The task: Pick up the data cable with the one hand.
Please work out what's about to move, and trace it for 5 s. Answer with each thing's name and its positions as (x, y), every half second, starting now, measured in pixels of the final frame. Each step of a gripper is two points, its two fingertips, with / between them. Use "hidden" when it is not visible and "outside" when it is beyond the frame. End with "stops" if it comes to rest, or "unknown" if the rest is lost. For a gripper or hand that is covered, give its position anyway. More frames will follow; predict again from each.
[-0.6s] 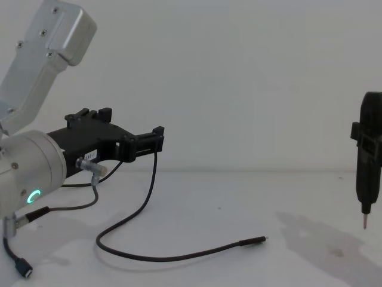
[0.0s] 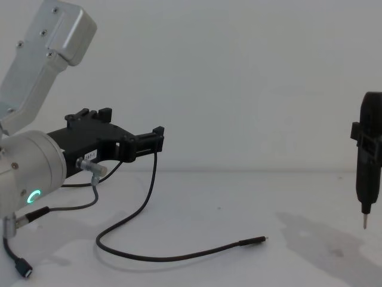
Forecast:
black data cable: (127, 212) (127, 212) (127, 212) (127, 212) (127, 212) (127, 212) (127, 212) (127, 212) (126, 211) (124, 209) (120, 207)
left gripper: (159, 133)/(107, 114) (169, 137)/(117, 115) (180, 147)/(131, 121) (202, 179)/(161, 141) (210, 222)/(177, 177) (209, 235)/(179, 191) (210, 246)/(180, 202) (212, 254)/(181, 209) (210, 255)/(183, 215) (206, 249)/(187, 224) (198, 240)/(192, 231)

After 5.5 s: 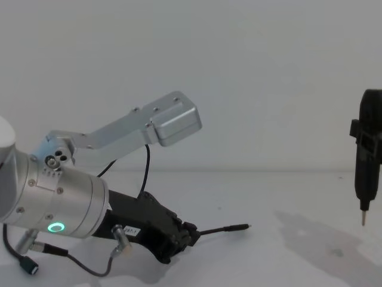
black data cable: (119, 206) (123, 191) (128, 170) (129, 159) (129, 157) stops
black test pen: (368, 149) (362, 108) (356, 61) (350, 38) (337, 28) (325, 18) (315, 11) (320, 10) (324, 9) (322, 11) (319, 15)
left gripper: (196, 237)/(193, 230) (210, 202)/(206, 196) (225, 154)/(221, 148) (231, 131)/(226, 124) (231, 127)/(227, 120) (232, 123)/(228, 116) (233, 120)/(229, 112) stops
right gripper: (363, 138)/(354, 128) (358, 96)/(350, 87) (355, 47)/(347, 39) (353, 25)/(345, 16) outside outside outside outside outside outside outside

